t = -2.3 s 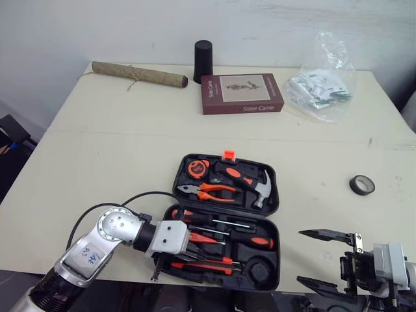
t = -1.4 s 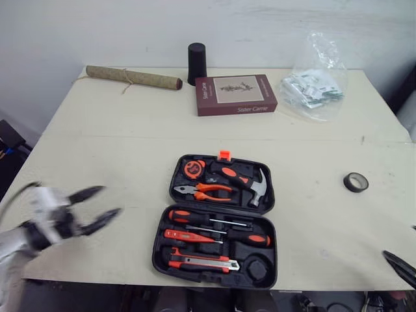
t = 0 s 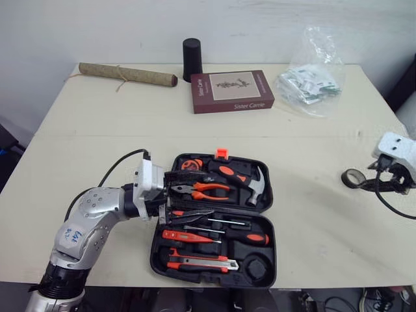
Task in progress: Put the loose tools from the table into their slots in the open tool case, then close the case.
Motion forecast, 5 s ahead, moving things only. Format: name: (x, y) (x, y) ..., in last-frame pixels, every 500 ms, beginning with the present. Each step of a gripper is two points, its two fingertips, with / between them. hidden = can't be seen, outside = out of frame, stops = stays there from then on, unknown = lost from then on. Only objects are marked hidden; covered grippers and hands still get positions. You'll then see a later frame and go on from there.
black tape roll: (354, 179) (346, 172) (339, 166) (300, 213) (265, 260) (252, 273) (255, 268) (272, 259) (277, 261) (281, 262) (281, 262)
black tool case: (216, 220) (216, 220) (216, 220) (216, 220) (216, 220) (215, 221) (216, 220) (226, 219) (230, 220) stops
left gripper: (209, 173)/(214, 211) (213, 178)/(218, 219) (218, 182)/(222, 227) (207, 201)/(207, 248) (197, 216)/(195, 265) (194, 219)/(194, 269) (195, 219)/(195, 269) (195, 218)/(198, 267) (193, 215)/(195, 262) (190, 213)/(193, 258) (187, 212)/(190, 257)
right gripper: (361, 182)/(358, 186) (352, 176)/(348, 181) (342, 170)/(338, 176) (306, 216)/(302, 223) (275, 261)/(271, 269) (264, 274)/(261, 280) (265, 256)/(262, 273) (276, 220)/(274, 265) (276, 237)/(279, 261) (274, 253)/(279, 260) (265, 260)/(266, 264)

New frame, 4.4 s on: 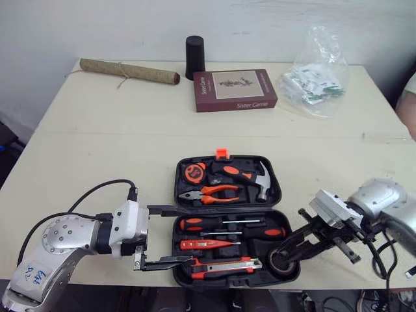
black tape roll: (281, 262) (281, 262) (279, 262) (281, 263) (281, 260) (275, 250) (268, 242) (271, 243) (271, 243) (269, 237) (272, 218)
black tool case: (233, 221) (233, 221) (231, 221) (234, 221) (234, 217) (231, 207) (227, 200) (229, 200) (229, 200) (227, 195) (231, 178)
left gripper: (191, 213)/(194, 258) (188, 213)/(190, 258) (183, 210)/(187, 253) (173, 210)/(175, 228) (172, 206)/(173, 210) (185, 197)/(186, 201) (176, 183)/(177, 187) (144, 159)/(162, 169) (177, 169)/(194, 170) (181, 164)/(193, 167) (185, 153)/(189, 154)
right gripper: (276, 252)/(282, 259) (266, 260)/(266, 265) (263, 259)/(264, 263) (281, 224)/(281, 227) (286, 201)/(286, 204) (272, 198)/(272, 201) (270, 192)/(270, 196) (300, 168)/(285, 177) (278, 172)/(266, 175) (274, 169)/(263, 173) (274, 160)/(267, 161)

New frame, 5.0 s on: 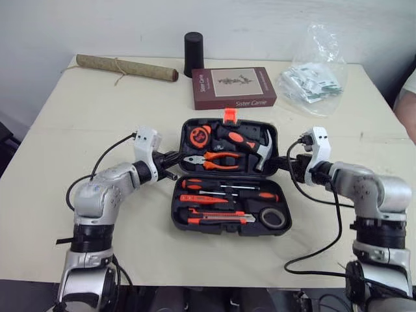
black tool case: (231, 178) (236, 189) (235, 196) (235, 196) (235, 194) (234, 190) (237, 190) (236, 191) (231, 192) (227, 193) (224, 192)
left gripper: (185, 153)/(189, 154) (178, 166)/(181, 171) (120, 183)/(129, 194) (176, 163)/(179, 168) (197, 173)/(198, 176) (207, 188)/(207, 191) (244, 181)/(244, 184) (263, 184)/(263, 187) (256, 185)/(256, 188) (250, 184)/(250, 187) (248, 183)/(248, 186)
right gripper: (274, 160)/(267, 161) (300, 168)/(288, 177) (322, 210)/(314, 226) (283, 229)/(281, 236) (267, 211)/(266, 214) (272, 185)/(271, 188) (270, 194)/(269, 198) (267, 207)/(266, 210) (263, 215)/(262, 218) (254, 209)/(253, 213) (254, 207)/(253, 210)

